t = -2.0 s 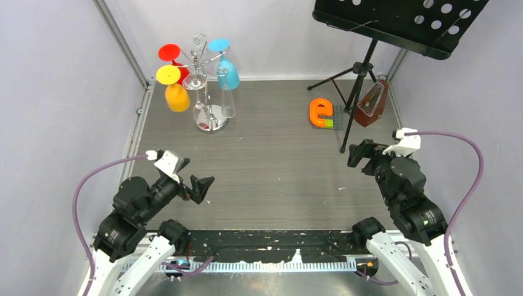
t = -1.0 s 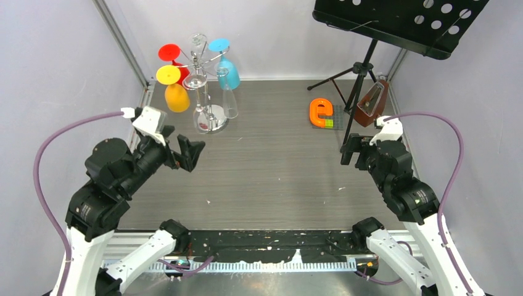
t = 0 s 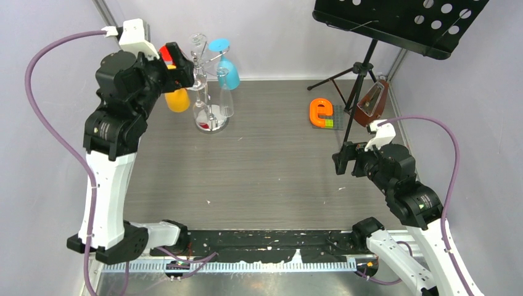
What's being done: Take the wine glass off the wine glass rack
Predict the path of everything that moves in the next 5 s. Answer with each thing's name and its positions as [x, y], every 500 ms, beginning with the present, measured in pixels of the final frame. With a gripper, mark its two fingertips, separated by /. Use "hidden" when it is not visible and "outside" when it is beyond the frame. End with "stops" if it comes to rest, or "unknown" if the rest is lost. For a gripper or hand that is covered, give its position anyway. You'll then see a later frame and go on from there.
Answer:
robot's left gripper: [162, 66]/[191, 62] [178, 62]/[199, 54] [183, 55]/[195, 44] [190, 56]/[197, 44] [194, 56]/[199, 45] [195, 53]/[199, 44] [198, 52]/[200, 46] [201, 51]/[201, 51] [201, 50]/[201, 50] stops

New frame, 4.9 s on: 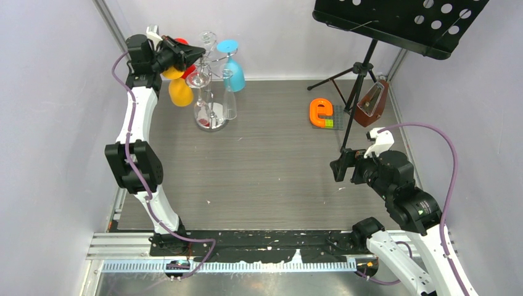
chrome wine glass rack: [210, 89] [214, 90] [217, 90] [225, 93] [238, 101] [253, 112] [260, 124] [268, 127] stops
clear fluted wine glass: [229, 97] [230, 98] [234, 99] [239, 101] [251, 112] [267, 128] [269, 144] [276, 146] [277, 141] stops
robot's left gripper: [204, 49]/[205, 48] [205, 49]/[205, 49] [207, 48]/[207, 48] [217, 51]/[217, 51] [232, 57]/[232, 57] [248, 72]/[248, 72] [261, 87]/[261, 87] [267, 93]/[267, 93] [273, 91]/[273, 91] stops
robot's right gripper: [332, 163]/[357, 160] [332, 164]/[357, 161] [332, 164]/[357, 161] [332, 163]/[358, 161] [334, 164]/[359, 161] [336, 164]/[362, 162] [341, 164]/[367, 162] stops

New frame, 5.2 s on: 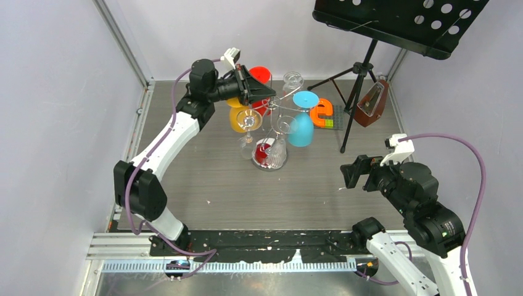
robot's left gripper: [275, 91]/[276, 91] [276, 93]/[276, 92] [274, 95]/[275, 94] [271, 95]/[273, 93] [267, 94]/[271, 91] [252, 98]/[262, 96] [216, 109]/[237, 115] [194, 135]/[219, 141] [184, 149]/[209, 156] [187, 155]/[212, 162] [192, 163]/[215, 170]
robot's right gripper: [342, 166]/[369, 163] [342, 166]/[369, 163] [342, 166]/[368, 163] [341, 167]/[368, 164] [341, 166]/[367, 164] [340, 163]/[367, 160] [340, 148]/[367, 144] [320, 136]/[342, 136] [310, 125]/[326, 130] [312, 127]/[329, 131] [323, 138]/[343, 137]

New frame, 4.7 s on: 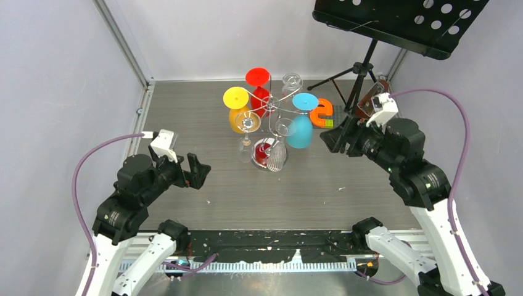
robot's left gripper: [186, 158]/[210, 165] [192, 159]/[216, 166] [188, 158]/[212, 165] [188, 158]/[212, 166] [199, 160]/[219, 174] [200, 159]/[219, 175] stops
robot's right gripper: [322, 134]/[342, 134] [317, 137]/[338, 137] [316, 135]/[336, 137] [315, 124]/[330, 129] [301, 122]/[312, 129] [297, 125]/[306, 131] [292, 122]/[298, 128] [289, 123]/[291, 125] [289, 123]/[289, 123] [291, 123]/[291, 123] [280, 128]/[280, 128]

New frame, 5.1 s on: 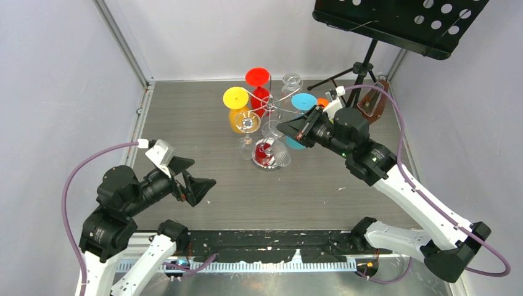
clear fluted wine glass: [278, 146] [281, 136] [290, 131] [300, 136] [312, 147] [298, 163] [282, 174] [266, 168] [249, 167] [233, 164] [225, 165]
robot's left gripper: [196, 162]/[216, 178] [195, 162]/[215, 179] [194, 161]/[214, 178] [194, 160]/[214, 177] [195, 162]/[214, 176] [203, 166]/[217, 178] [209, 170]/[221, 178] [217, 180]/[228, 187] [223, 183]/[231, 188] [225, 187]/[232, 191] [225, 191]/[231, 194]
robot's right gripper: [279, 126]/[279, 127] [283, 116]/[284, 116] [296, 109]/[296, 109] [307, 119]/[307, 119] [319, 135]/[319, 135] [303, 158]/[303, 158] [277, 185]/[277, 184] [266, 192]/[266, 191] [252, 203]/[252, 202] [236, 208]/[236, 208] [225, 211]/[225, 210]

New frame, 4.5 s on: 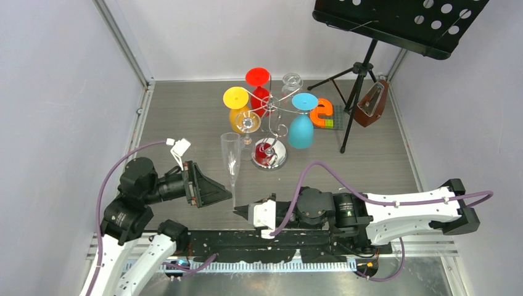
clear fluted wine glass: [232, 164] [224, 166] [221, 169] [222, 175] [223, 186] [223, 196] [222, 207] [222, 209] stops
robot's left gripper: [225, 187]/[232, 192] [225, 191]/[231, 194] [229, 194]/[229, 194] [229, 200]/[229, 200] [224, 211]/[224, 211] [221, 222]/[221, 222] [217, 231]/[217, 231] stops
robot's right gripper: [234, 209]/[234, 208] [225, 211]/[225, 210] [222, 215]/[222, 214] [233, 216]/[236, 194] [245, 186]/[252, 162] [251, 191]/[251, 165] [249, 205]/[245, 180] [244, 206]/[240, 188] [239, 204]/[237, 197] [236, 204]/[235, 199] [236, 204]/[235, 203]

